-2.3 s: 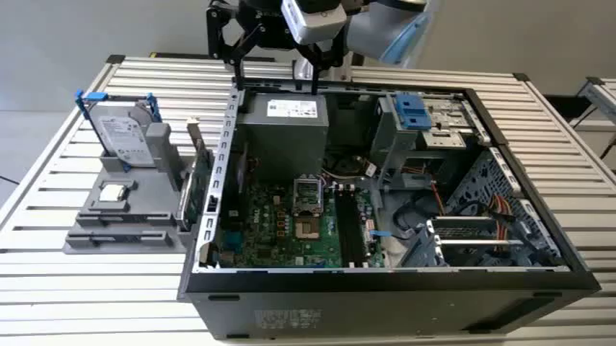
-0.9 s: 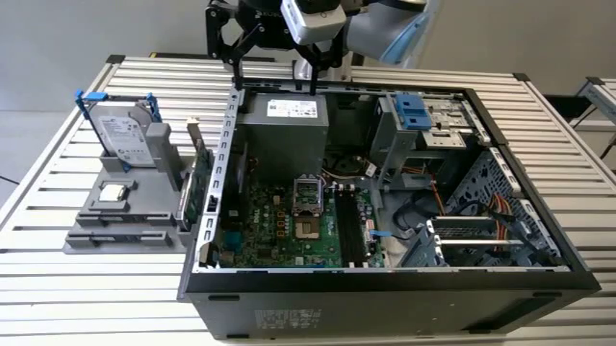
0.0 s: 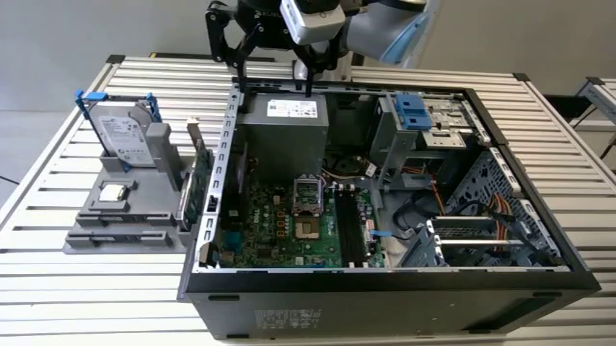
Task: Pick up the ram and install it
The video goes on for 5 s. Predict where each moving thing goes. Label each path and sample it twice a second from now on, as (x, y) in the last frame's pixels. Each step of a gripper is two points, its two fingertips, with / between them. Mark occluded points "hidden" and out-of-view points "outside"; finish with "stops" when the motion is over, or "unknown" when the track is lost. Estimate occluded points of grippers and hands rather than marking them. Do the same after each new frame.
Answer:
gripper: (277, 97)/(277, 97) (275, 97)/(275, 97) (269, 97)/(269, 97) (262, 97)/(262, 97) (256, 97)/(256, 97) (251, 97)/(251, 97) (247, 96)/(247, 96) (247, 96)/(247, 96) (244, 96)/(244, 96) (239, 96)/(239, 96) (234, 96)/(234, 96)

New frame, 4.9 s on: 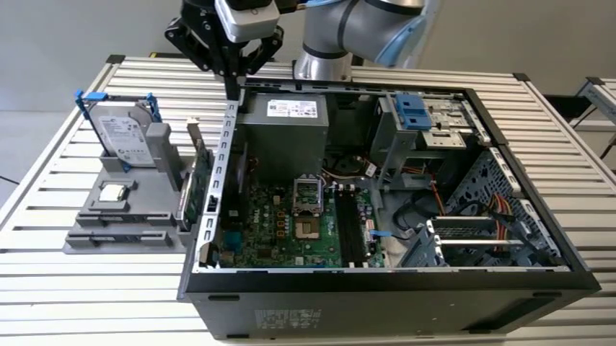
gripper: (235, 96)/(235, 96) (232, 96)/(232, 96) (228, 96)/(228, 96) (225, 96)/(225, 96) (222, 96)/(222, 96) (218, 96)/(218, 96) (215, 96)/(215, 96) (211, 96)/(211, 96) (209, 96)/(209, 96) (206, 95)/(206, 95) (203, 95)/(203, 95)

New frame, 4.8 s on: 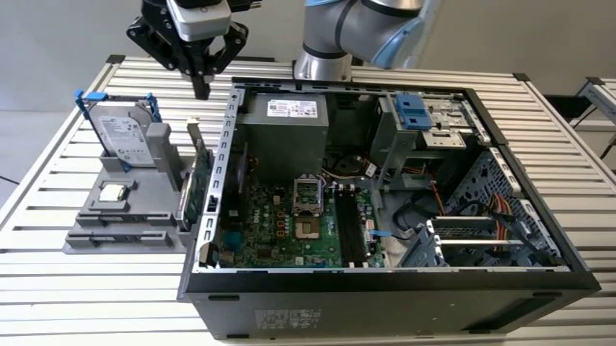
gripper: (205, 95)/(205, 95) (202, 95)/(202, 95) (200, 95)/(200, 95) (198, 95)/(198, 95) (196, 95)/(196, 95) (195, 95)/(195, 95) stops

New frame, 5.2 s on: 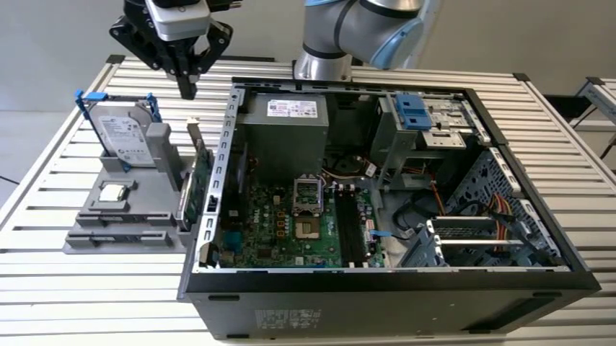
gripper: (190, 95)/(190, 95) (185, 95)/(185, 95) (181, 95)/(181, 95) (179, 95)/(179, 95) (176, 95)/(176, 95) (175, 95)/(175, 95) (174, 95)/(174, 95) stops

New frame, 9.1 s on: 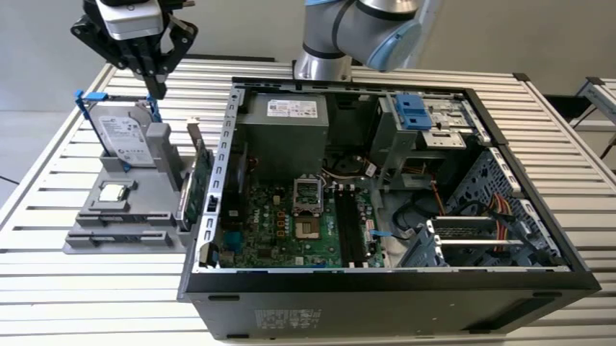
gripper: (160, 95)/(160, 95) (160, 95)/(160, 95) (159, 95)/(159, 95) (158, 95)/(158, 95) (157, 95)/(157, 95) (156, 95)/(156, 95) (155, 95)/(155, 95) (153, 95)/(153, 95) (151, 95)/(151, 95) stops

